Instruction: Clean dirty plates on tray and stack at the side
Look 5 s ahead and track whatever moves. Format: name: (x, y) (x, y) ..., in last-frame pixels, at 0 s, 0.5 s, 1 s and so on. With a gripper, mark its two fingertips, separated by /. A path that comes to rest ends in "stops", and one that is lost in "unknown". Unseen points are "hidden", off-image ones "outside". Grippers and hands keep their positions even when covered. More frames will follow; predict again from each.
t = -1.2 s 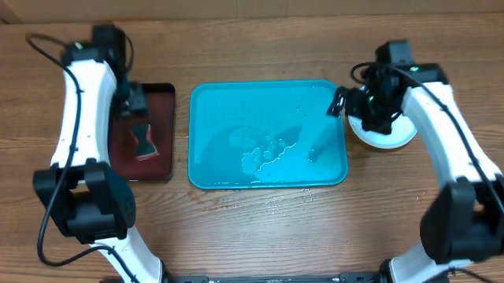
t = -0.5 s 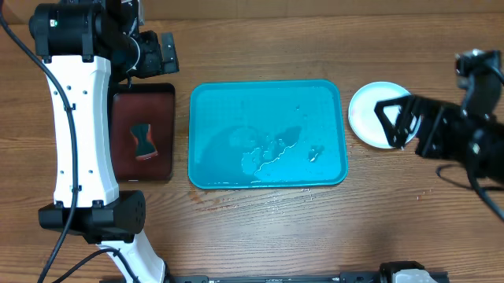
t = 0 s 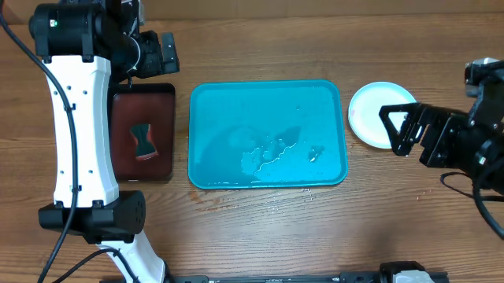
robot's left gripper: (133, 74)/(177, 63) (134, 74)/(177, 63) (134, 74)/(177, 63) (134, 74)/(177, 63) (134, 74)/(177, 63) (134, 74)/(177, 63) (147, 56)/(200, 57) (88, 48)/(153, 51) (139, 119)/(187, 128) (146, 153)/(189, 159) (139, 164)/(182, 167)
robot's right gripper: (371, 116)/(421, 117) (380, 126)/(434, 118) (361, 154)/(405, 145) (353, 165)/(393, 155) (348, 167)/(388, 156) stops

